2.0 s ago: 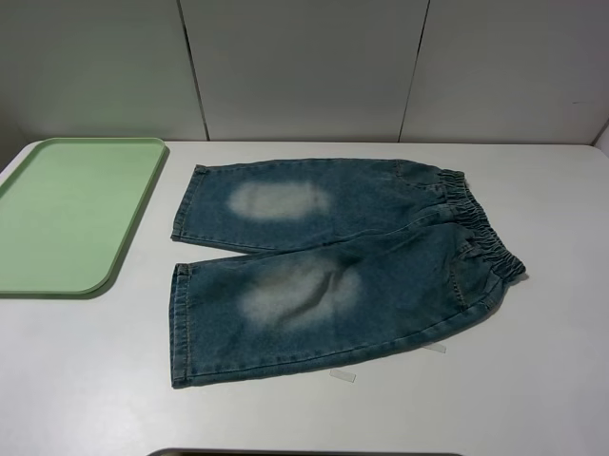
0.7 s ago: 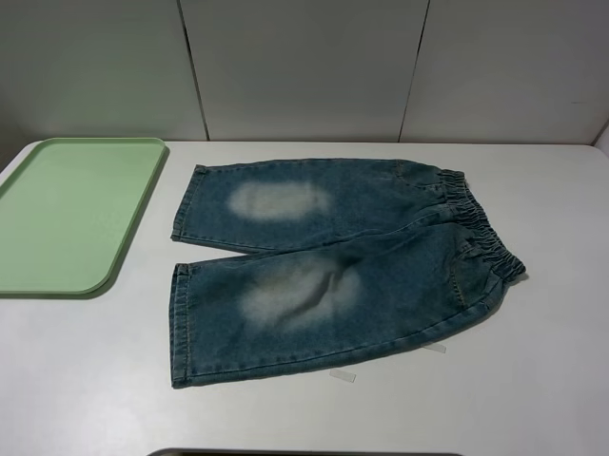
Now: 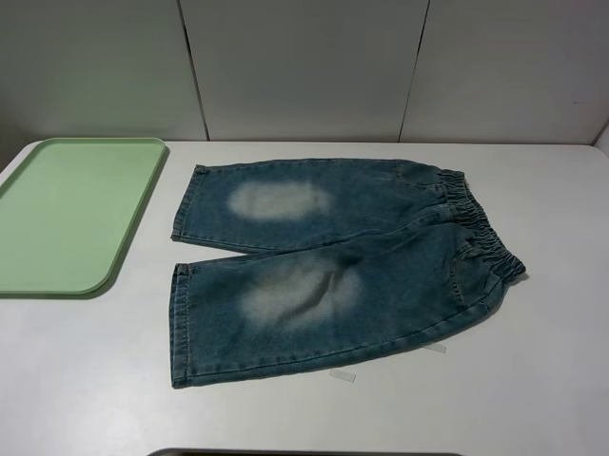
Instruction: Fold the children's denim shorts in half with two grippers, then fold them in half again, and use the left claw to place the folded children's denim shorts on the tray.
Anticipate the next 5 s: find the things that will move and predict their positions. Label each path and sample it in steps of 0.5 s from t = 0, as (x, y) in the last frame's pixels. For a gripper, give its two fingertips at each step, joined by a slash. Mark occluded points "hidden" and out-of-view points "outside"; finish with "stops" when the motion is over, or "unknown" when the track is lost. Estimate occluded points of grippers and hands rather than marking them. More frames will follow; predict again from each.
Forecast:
left gripper: outside outside outside outside outside outside (62, 142)/(57, 251) (118, 181)/(108, 280) (161, 198)/(151, 286) (188, 207)/(179, 291) (205, 213)/(197, 296)
right gripper: outside outside outside outside outside (594, 291)/(607, 302) (565, 294)/(607, 344) (535, 280)/(566, 344) (505, 275)/(534, 336) (489, 272)/(516, 333) (481, 270)/(507, 333)

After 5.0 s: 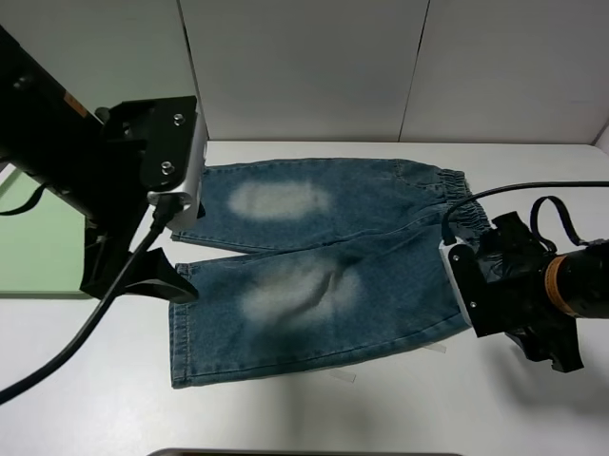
left gripper: (205, 213)/(197, 296) (207, 216)/(196, 300) (208, 214)/(198, 299) (205, 227)/(191, 313) (199, 268)/(172, 358) (199, 307)/(164, 401) (205, 329)/(171, 424) (208, 349)/(186, 434) (194, 345)/(180, 400) (199, 335)/(189, 387) (203, 334)/(194, 379)
right gripper: (481, 270)/(507, 333) (474, 266)/(504, 325) (473, 263)/(498, 310) (475, 268)/(491, 298) (476, 274)/(487, 292) (478, 278)/(483, 287) (477, 278)/(482, 286) (474, 276)/(479, 284) stops

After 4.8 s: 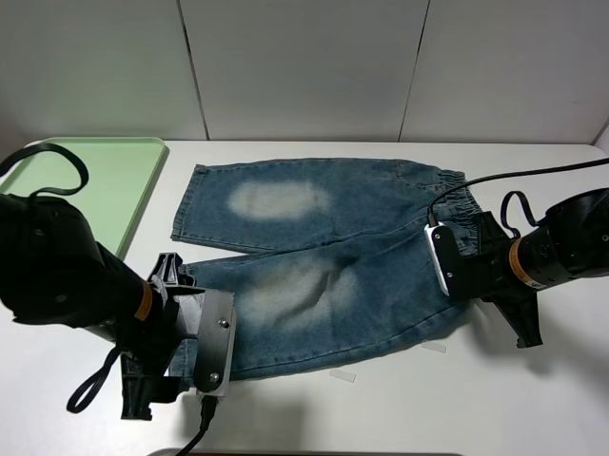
blue denim shorts: (329, 263) (329, 263) (329, 263) (329, 262) (329, 259) (329, 255) (329, 243) (329, 223) (326, 199) (333, 196) (340, 200)
left gripper: (203, 329)/(193, 379) (204, 339)/(196, 379) (207, 347)/(200, 376) (211, 350)/(206, 368) (210, 336)/(208, 345) (209, 327)/(207, 335) (205, 293)/(203, 300) (196, 245)/(194, 253) (171, 189)/(169, 197) (186, 176)/(184, 184) (206, 171)/(204, 178)
right gripper: (471, 276)/(476, 283) (469, 275)/(474, 283) (468, 275)/(473, 282) (468, 275)/(473, 282) (468, 275)/(473, 282) (468, 272)/(473, 279) (474, 255)/(477, 262) (487, 221)/(490, 228) (481, 152)/(485, 160) (479, 151)/(483, 158) (480, 160)/(484, 168)

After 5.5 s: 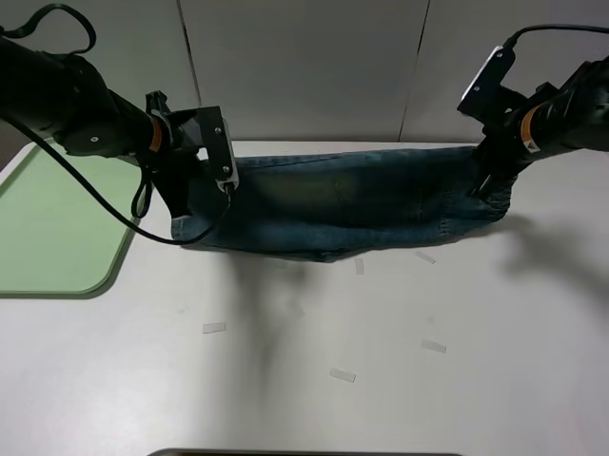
left gripper: (205, 168)/(203, 176) (197, 157)/(196, 165) (205, 160)/(202, 168) (215, 159)/(207, 175) (217, 128)/(206, 155) (203, 35)/(191, 66) outside outside outside outside outside
right gripper: (477, 164)/(481, 172) (466, 157)/(469, 165) (459, 163)/(464, 171) (446, 142)/(449, 157) (442, 104)/(441, 128) (464, 56)/(457, 85) outside outside outside outside outside

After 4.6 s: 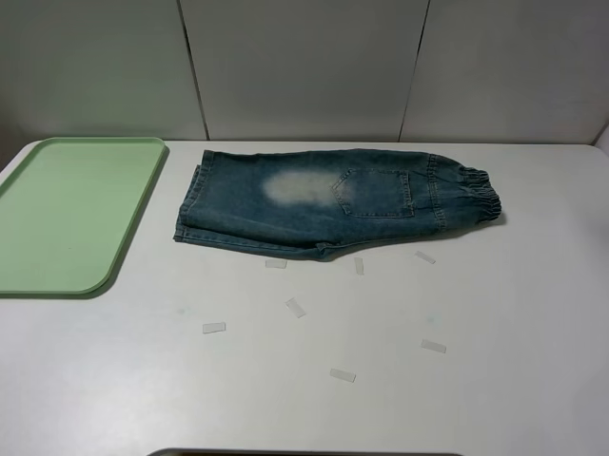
right gripper: outside outside outside outside outside outside outside (447, 58)/(505, 69) (451, 99)/(503, 108) (455, 146)/(501, 154) (452, 173)/(494, 180)

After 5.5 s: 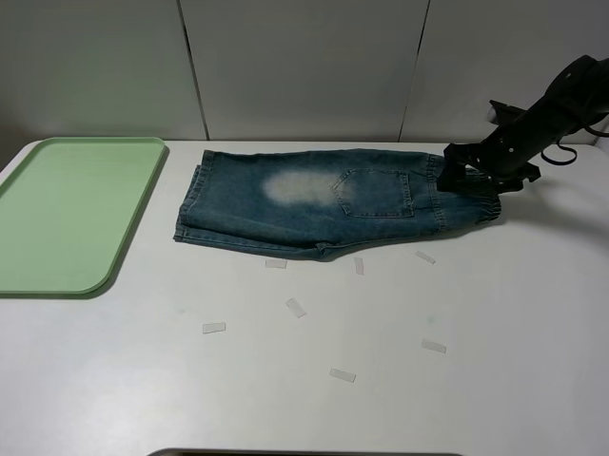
blue denim shorts: (331, 200) (308, 201) (354, 212) (388, 216) (408, 219) (385, 215) (364, 213) (356, 214) stops
right gripper: (441, 189)/(479, 193) (429, 192)/(438, 193) (475, 199)/(482, 198) (461, 187)/(469, 186) (437, 177)/(444, 176) (377, 168)/(385, 168) (321, 155)/(330, 157) (291, 145)/(335, 154) (310, 153)/(364, 151) (404, 142)/(443, 138) (481, 130)/(506, 126)

